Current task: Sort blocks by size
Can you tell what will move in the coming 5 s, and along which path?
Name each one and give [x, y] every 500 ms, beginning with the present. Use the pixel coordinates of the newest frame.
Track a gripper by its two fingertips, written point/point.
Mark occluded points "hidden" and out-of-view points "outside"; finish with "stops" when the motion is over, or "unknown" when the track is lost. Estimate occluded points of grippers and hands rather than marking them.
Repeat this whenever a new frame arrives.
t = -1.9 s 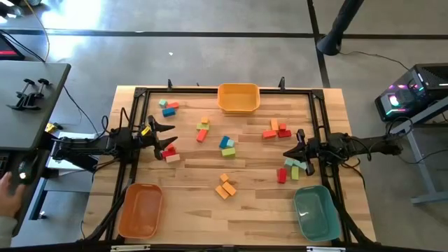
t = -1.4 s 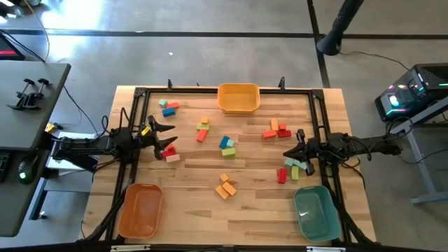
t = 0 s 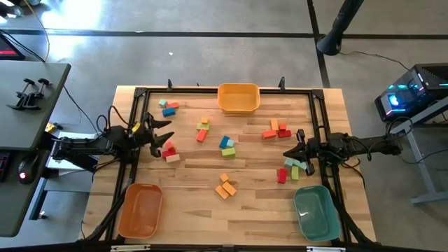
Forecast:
long coral-red block: [202, 135] [202, 135] [202, 135] [202, 135] [202, 135] [204, 136] [214, 139] [236, 155] [205, 170] [164, 201] [168, 197]
robot's left gripper: [172, 123]/[174, 132] [167, 125]/[166, 135] [164, 132]/[161, 144] [198, 120]/[204, 128] [197, 129]/[206, 137] [198, 134]/[205, 139] [204, 139]/[206, 142] [240, 152]/[239, 157] [202, 165]/[202, 170] [158, 207]/[161, 210] [161, 204]/[163, 208]

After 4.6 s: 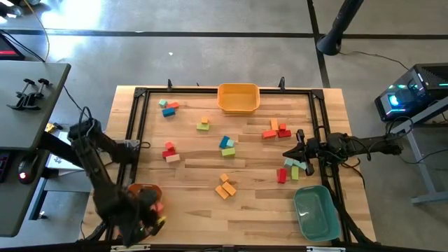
long coral-red block: [156, 208] [171, 194] [223, 109] [228, 96] [229, 94] [227, 100] [226, 104] stops
robot's left gripper: [151, 213]/[155, 216] [171, 191]/[173, 196] [221, 107]/[224, 110] [227, 97]/[230, 98] [224, 97]/[230, 100] [228, 94]/[233, 99] [225, 143]/[226, 151] [216, 174]/[214, 182] [221, 165]/[221, 175] [222, 167]/[221, 178] [226, 172]/[223, 183]
robot's right gripper: [283, 155]/[283, 155] [283, 155]/[283, 155] [283, 155]/[283, 155] [283, 155]/[283, 155] [283, 155]/[283, 155] [283, 155]/[283, 155] [283, 155]/[283, 155] [301, 151]/[301, 151] [277, 141]/[277, 141] [265, 143]/[265, 143] [261, 150]/[261, 150]

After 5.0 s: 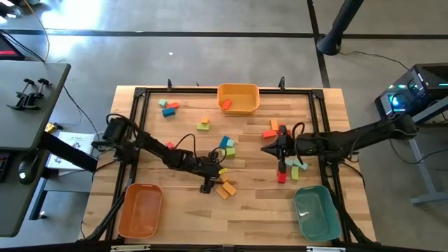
small orange cube: [224, 178] [225, 178] [228, 165] [231, 159] [246, 165] [261, 171] [294, 198] hidden hidden [308, 200] [308, 200]
robot's left gripper: [226, 172]/[223, 183] [229, 175]/[227, 183] [232, 163]/[232, 167] [234, 159]/[234, 163] [234, 160]/[235, 164] [235, 157]/[235, 165] [238, 157]/[238, 167] [238, 157]/[238, 167] [240, 152]/[240, 162] [241, 143]/[241, 153] [240, 152]/[240, 163]
robot's right gripper: [261, 150]/[261, 150] [261, 153]/[261, 153] [251, 163]/[251, 160] [239, 168]/[237, 158] [231, 164]/[230, 159] [245, 166]/[245, 160] [298, 205]/[299, 198] [309, 210]/[312, 201] [286, 190]/[290, 177] [280, 176]/[290, 169] [276, 173]/[285, 169]

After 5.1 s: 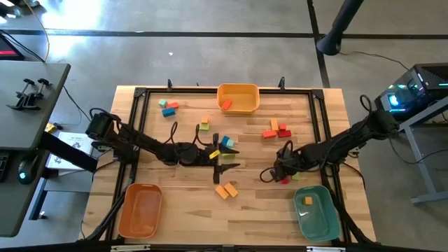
long dark red block: [284, 177] hidden hidden hidden hidden [244, 99] stops
long blue block: [224, 142] [224, 142] [224, 142] [224, 142] [224, 142] [224, 142] [224, 142] [224, 142] hidden [208, 151] [207, 150]
robot's left gripper: [240, 153]/[240, 164] [233, 157]/[235, 168] [219, 149]/[224, 159] [219, 148]/[224, 157] [214, 155]/[219, 164] [224, 153]/[228, 162] [222, 139]/[227, 144] [217, 136]/[223, 142] [203, 144]/[209, 149] [205, 149]/[212, 153] [204, 150]/[207, 152]
robot's right gripper: [277, 173]/[284, 169] [258, 170]/[261, 166] [238, 109]/[240, 105] [234, 98]/[238, 93] [244, 116]/[248, 109] [249, 153]/[251, 146] [245, 154]/[247, 147] stops

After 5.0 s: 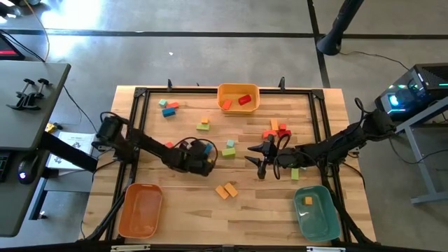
long blue block: [207, 150] [208, 179] hidden hidden hidden [143, 202] stops
robot's left gripper: [204, 150]/[207, 152] [197, 183]/[198, 187] [138, 213]/[142, 216] [131, 202]/[141, 208] [169, 164]/[178, 171] [163, 141]/[172, 148] [163, 143]/[171, 149] [165, 143]/[173, 149] [167, 145]/[171, 148] [174, 135]/[178, 139] [168, 134]/[176, 141]

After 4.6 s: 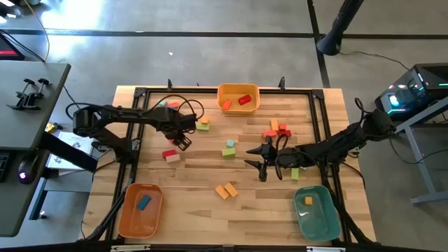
small coral-red cube: [171, 139] hidden hidden hidden [228, 154] [237, 162] [264, 183] [298, 206] hidden hidden [310, 211]
robot's left gripper: [173, 134]/[178, 139] [167, 135]/[174, 142] [184, 139]/[187, 142] [227, 139]/[227, 143] [233, 154]/[231, 158] [238, 157]/[235, 162] [239, 159]/[236, 166] [239, 161]/[236, 168] [240, 156]/[238, 163] [241, 152]/[239, 159] [236, 141]/[238, 147]
robot's right gripper: [244, 161]/[246, 153] [245, 161]/[246, 153] [244, 163]/[245, 155] [237, 159]/[238, 149] [232, 161]/[231, 150] [231, 159]/[231, 153] [265, 184]/[265, 177] [310, 214]/[312, 209] [317, 215]/[322, 206] [292, 177]/[297, 167] [266, 165]/[268, 155]

